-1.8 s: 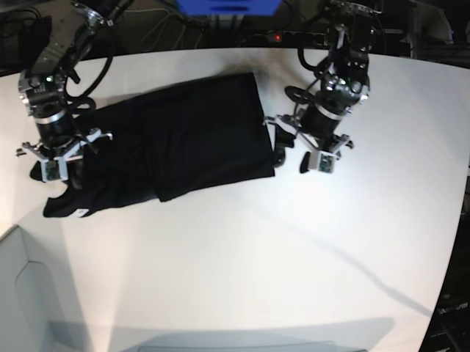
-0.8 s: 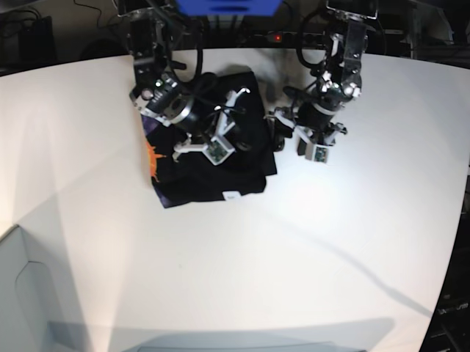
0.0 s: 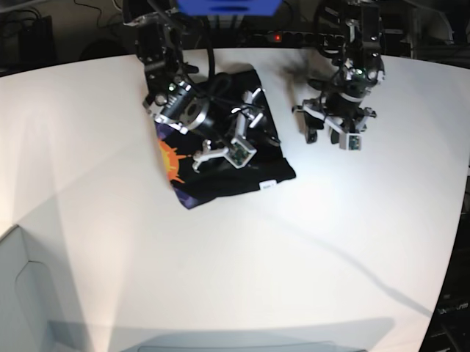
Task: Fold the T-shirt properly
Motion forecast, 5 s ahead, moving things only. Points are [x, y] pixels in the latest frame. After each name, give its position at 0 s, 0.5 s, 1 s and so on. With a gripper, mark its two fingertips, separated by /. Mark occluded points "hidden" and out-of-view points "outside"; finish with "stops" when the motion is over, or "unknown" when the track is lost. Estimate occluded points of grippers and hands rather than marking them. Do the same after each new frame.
black T-shirt with orange and purple print: [219, 139] [219, 138] [219, 137] [219, 137] [219, 137] [219, 137] [219, 137] [224, 132] [232, 127] stops
robot's left gripper: [330, 144]/[309, 143] [366, 145]/[345, 147] [367, 146]/[345, 147] [367, 145]/[345, 147] [367, 146]/[345, 147] [367, 146]/[345, 147] [369, 151]/[347, 151] [369, 150]/[347, 151] [370, 154]/[347, 154] [339, 115]/[317, 115] [288, 121]/[267, 117]
robot's right gripper: [275, 141]/[257, 161] [226, 135]/[207, 153] [247, 104]/[230, 126] [269, 116]/[254, 139] [242, 118]/[226, 140] [267, 81]/[257, 105] [252, 118]/[238, 142] [255, 94]/[244, 116] [268, 92]/[260, 118] [220, 150]/[203, 171] [203, 154]/[186, 173]

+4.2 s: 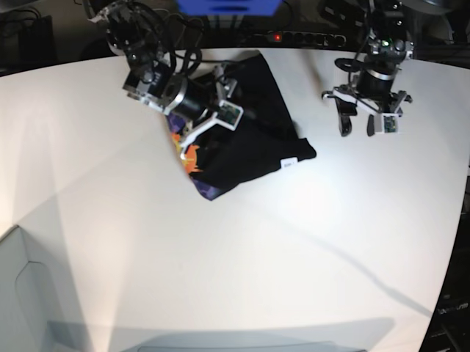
black T-shirt with orange and purple print: [234, 126] [234, 126] [234, 126] [234, 126] [233, 124] [233, 119] [235, 119] [238, 118] stops
robot's left gripper: [367, 135]/[344, 134] [315, 114]/[295, 111] [288, 118]/[267, 112] [274, 111]/[254, 105] [261, 115]/[259, 114] [276, 97]/[274, 96] [277, 94]/[265, 89] [320, 121]/[299, 118] [381, 130]/[361, 133] [399, 131]/[380, 136] [377, 137]/[358, 142]
robot's right gripper: [251, 114]/[240, 139] [212, 156]/[195, 176] [196, 155]/[178, 173] [195, 159]/[177, 177] [191, 159]/[172, 176] [180, 163]/[162, 178] [211, 159]/[191, 177] [245, 108]/[228, 129] [268, 66]/[258, 89] [287, 44]/[283, 70] [256, 83]/[248, 109]

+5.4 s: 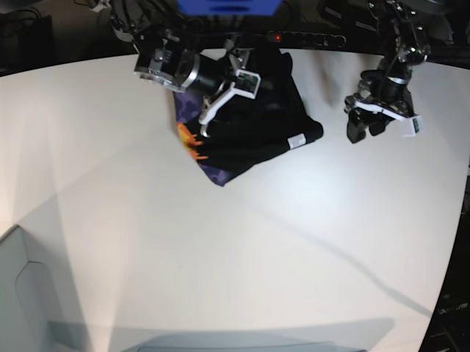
black T-shirt with orange and purple print: [241, 116] [241, 116] [238, 122] [236, 128] [236, 128] [236, 128] [239, 127] [245, 125] [264, 122] stops
robot's left gripper: [371, 134]/[353, 139] [343, 132]/[324, 135] [312, 158]/[295, 162] [286, 203]/[267, 205] [305, 135]/[285, 134] [304, 105]/[284, 105] [300, 108]/[294, 109] [329, 109]/[328, 109] [335, 94]/[334, 94] [356, 88]/[338, 96] [341, 148]/[320, 156]
robot's right gripper: [267, 86]/[259, 112] [235, 141]/[219, 164] [204, 153]/[185, 173] [163, 166]/[141, 180] [168, 167]/[146, 181] [169, 165]/[147, 180] [169, 163]/[147, 177] [170, 164]/[147, 178] [169, 166]/[147, 180] [177, 164]/[155, 180] [179, 169]/[157, 184]

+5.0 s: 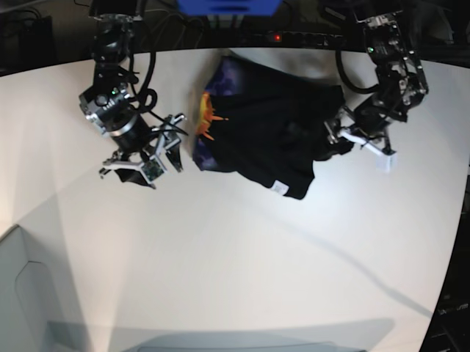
black T-shirt with orange and purple print: [263, 123] [255, 127] [212, 144] [191, 149] [190, 155] [191, 158] stops
robot's left gripper: [341, 148]/[320, 156] [290, 152]/[277, 152] [223, 185]/[219, 182] [183, 200]/[174, 179] [218, 285]/[195, 266] [367, 194]/[341, 192] [393, 150]/[370, 152] [348, 139]/[335, 141] [252, 125]/[233, 122] [248, 122]/[223, 118] [235, 118]/[228, 117]
robot's right gripper: [179, 169]/[157, 184] [175, 173]/[153, 188] [109, 194]/[85, 202] [90, 183]/[66, 188] [105, 171]/[84, 176] [115, 154]/[112, 155] [125, 132]/[123, 132] [162, 139]/[159, 140] [165, 136]/[162, 137] [165, 135]/[162, 136] [165, 130]/[163, 131]

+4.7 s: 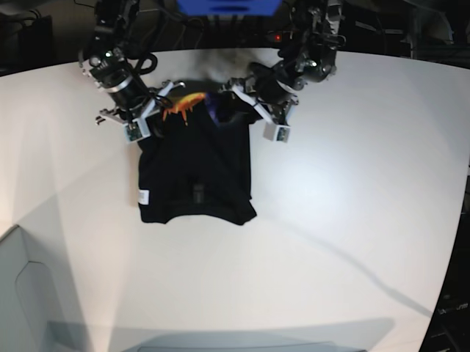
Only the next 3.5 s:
black T-shirt with orange and purple print: [195, 157] [193, 156] [191, 155] [187, 153] stops
robot's left gripper: [242, 123]/[224, 119] [244, 116]/[236, 114] [256, 112]/[250, 111] [302, 127]/[292, 126] [394, 73]/[386, 75] outside [330, 6]/[330, 6] [306, 33]/[305, 33]
robot's right gripper: [163, 134]/[161, 135] [156, 131]/[153, 132] [148, 135]/[146, 136] [138, 151]/[136, 152] [74, 92]/[71, 92] [98, 7]/[96, 7] [166, 1]/[164, 1] [164, 26]/[163, 26]

